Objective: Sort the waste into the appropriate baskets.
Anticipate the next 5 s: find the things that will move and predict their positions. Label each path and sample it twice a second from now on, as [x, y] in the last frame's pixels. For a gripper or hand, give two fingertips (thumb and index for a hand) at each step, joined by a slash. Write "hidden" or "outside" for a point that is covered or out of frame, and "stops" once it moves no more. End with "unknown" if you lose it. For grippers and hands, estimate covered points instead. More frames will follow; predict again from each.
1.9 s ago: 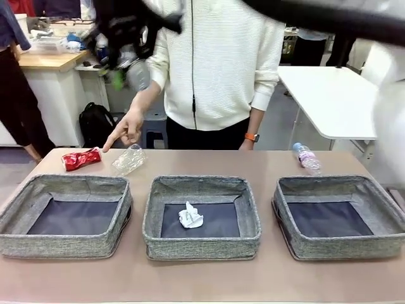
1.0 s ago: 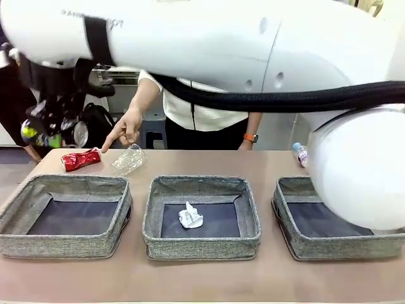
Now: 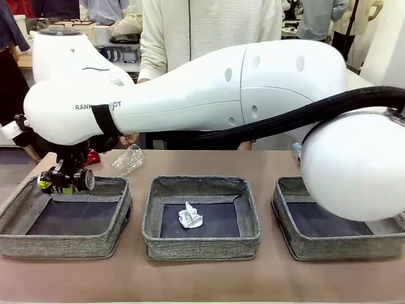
black Pepsi can: [66, 181] [90, 216] stops
hand on the left: [132, 143]/[104, 153] [134, 143]/[107, 154] [175, 137]/[161, 142] [158, 149]/[152, 156] [146, 151]/[142, 159] [150, 151]/[145, 159] [154, 152]/[150, 160] [161, 152]/[157, 161] [166, 152]/[162, 161] [168, 152]/[163, 160] [151, 134]/[152, 141]
hand on the right: [237, 153]/[240, 161] [237, 153]/[240, 161] [230, 152]/[233, 160] [214, 150]/[218, 159] [209, 150]/[212, 158] [221, 152]/[224, 160] [231, 153]/[235, 162] [237, 155]/[240, 163] stops
robot's left gripper: outside outside outside outside outside outside/[0, 157] [0, 103]/[23, 149] [42, 102]/[59, 138] [30, 97]/[51, 135] stops
robot's right gripper: [79, 175]/[62, 194] [84, 170]/[65, 191] [108, 151]/[81, 170] [196, 155]/[160, 156] [208, 167]/[173, 165] [227, 152]/[205, 122] [299, 129]/[305, 82] [329, 147]/[331, 101] [324, 143]/[327, 97] stops

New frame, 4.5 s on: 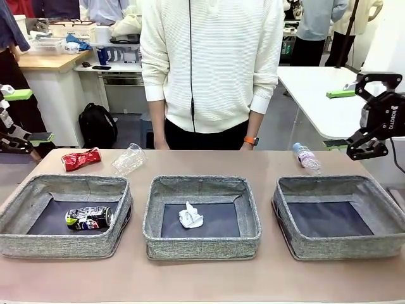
hand on the left: [168, 152]/[163, 160] [151, 134]/[152, 141] [129, 133]/[108, 138] [124, 134]/[99, 139] [123, 134]/[99, 139] [124, 134]/[100, 139] [124, 134]/[100, 140] [125, 135]/[101, 140] [126, 135]/[102, 140] [127, 135]/[103, 141] [128, 135]/[105, 141]
robot's left gripper: [30, 97]/[51, 135] [30, 97]/[51, 135] [30, 97]/[51, 135] [31, 99]/[51, 136] [57, 132]/[66, 143] [47, 144]/[55, 132] [52, 145]/[61, 127] [50, 149]/[57, 132] [65, 157]/[69, 144] [75, 160]/[78, 149] [81, 163]/[83, 153]

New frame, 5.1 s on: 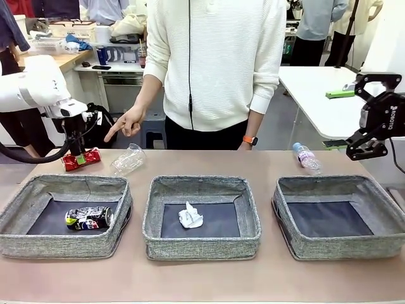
crushed red can: [81, 160] [82, 160] [81, 161] [78, 155] [72, 142] [69, 122] [69, 116] [79, 114] [121, 97] [163, 80] [200, 63]
hand on the left: [128, 135]/[105, 141] [129, 135]/[106, 142] [129, 136]/[106, 142] [129, 136]/[109, 142] [130, 134]/[116, 140] [143, 145]/[136, 153] [149, 151]/[143, 158] [149, 150]/[143, 158] [158, 151]/[153, 158] [168, 151]/[162, 159] [177, 151]/[171, 159]
hand on the right: [237, 155]/[240, 163] [237, 155]/[239, 163] [237, 155]/[239, 163] [236, 155]/[238, 163] [233, 155]/[236, 163] [224, 152]/[228, 161] [220, 151]/[224, 160] [223, 151]/[227, 160] [230, 152]/[234, 160] [238, 152]/[241, 160] [245, 152]/[248, 160]
robot's left gripper: [81, 164]/[82, 154] [81, 166]/[83, 158] [82, 165]/[83, 162] [82, 165]/[82, 160] [76, 151]/[77, 148] [74, 109]/[69, 109] [76, 121]/[70, 120] [84, 120]/[79, 120] [139, 105]/[127, 108] [194, 99]/[175, 103] [215, 65]/[196, 68]
robot's right gripper: [324, 144]/[327, 98] [324, 144]/[327, 98] [324, 144]/[327, 98] [324, 144]/[327, 98] [324, 144]/[327, 98] [324, 144]/[327, 98] [324, 144]/[327, 98] [326, 144]/[328, 98] [401, 138]/outside [397, 139]/[401, 93] [397, 139]/[401, 93]

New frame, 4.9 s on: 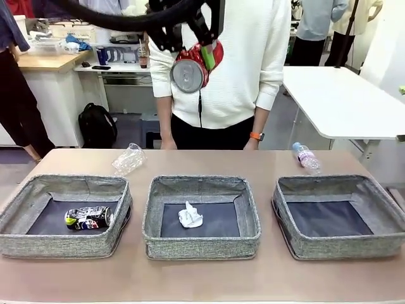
crushed red can: [197, 66] [212, 56] [216, 55] [215, 55] [215, 55] [215, 55] [215, 55] [194, 61] [158, 72] [66, 144] [59, 181]
hand on the left: [175, 151]/[170, 159] [181, 151]/[175, 159] [179, 151]/[173, 159] [171, 149]/[167, 156] [177, 137]/[179, 140] [150, 136]/[133, 143] [128, 140]/[96, 151] [126, 140]/[95, 153] [126, 139]/[96, 152] stops
hand on the right: [244, 152]/[247, 160] [248, 152]/[251, 161] [247, 152]/[251, 161] [239, 152]/[243, 160] [237, 152]/[241, 160] stops
robot's left gripper: [212, 69]/[193, 72] [227, 58]/[208, 62] [231, 58]/[211, 62] [230, 58]/[211, 62] [230, 58]/[211, 62] [230, 58]/[211, 62] [230, 58]/[211, 62] [230, 58]/[211, 62] [167, 75]/[150, 78] [78, 148]/[62, 149] [70, 180]/[55, 183]

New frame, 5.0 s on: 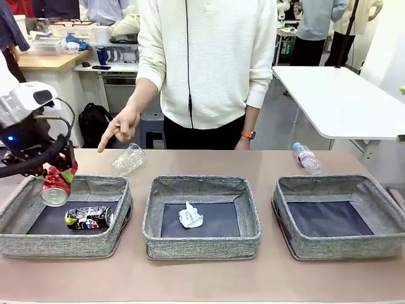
black Pepsi can: [89, 218] [89, 218] [91, 212] [92, 208] stops
crushed red can: [59, 181] [67, 189] [53, 211] [42, 227] stops
hand on the left: [127, 138]/[99, 151] [128, 138]/[100, 150] [129, 137]/[102, 150] [139, 133]/[118, 146] [156, 146]/[146, 155] [159, 151]/[153, 159] [157, 151]/[152, 159] [166, 150]/[161, 158] [175, 149]/[170, 157] stops
hand on the right: [235, 151]/[239, 160] [234, 151]/[238, 159] [233, 151]/[237, 159] [231, 150]/[235, 158] [224, 150]/[228, 158] [223, 150]/[227, 159] [226, 150]/[230, 158] [230, 150]/[236, 155] [234, 149]/[241, 152] [269, 129]/[283, 140] [276, 128]/[296, 140]
robot's left gripper: [70, 180]/[55, 183] [83, 178]/[52, 184] [85, 178]/[51, 184] [95, 168]/[61, 179] [73, 95]/[63, 136] [29, 68]/[39, 118] [26, 60]/[36, 111] stops

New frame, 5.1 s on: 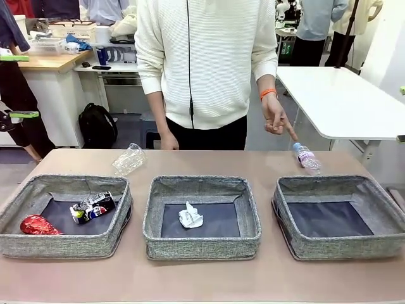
plastic bottle with blue cap: [308, 159] [308, 159] [308, 159] [308, 159] [308, 159] [308, 159] [308, 159] [308, 159] [309, 159] [309, 158] [318, 153]
robot's right gripper: [397, 138]/[401, 93] [382, 145]/[358, 123] [389, 136]/[357, 125] [363, 135]/[331, 133] [337, 144]/[311, 145] [325, 152]/[302, 151] [321, 156]/[299, 154] [316, 158]/[295, 156] [312, 160]/[301, 159] [311, 160]/[302, 159] [314, 157]/[310, 156]

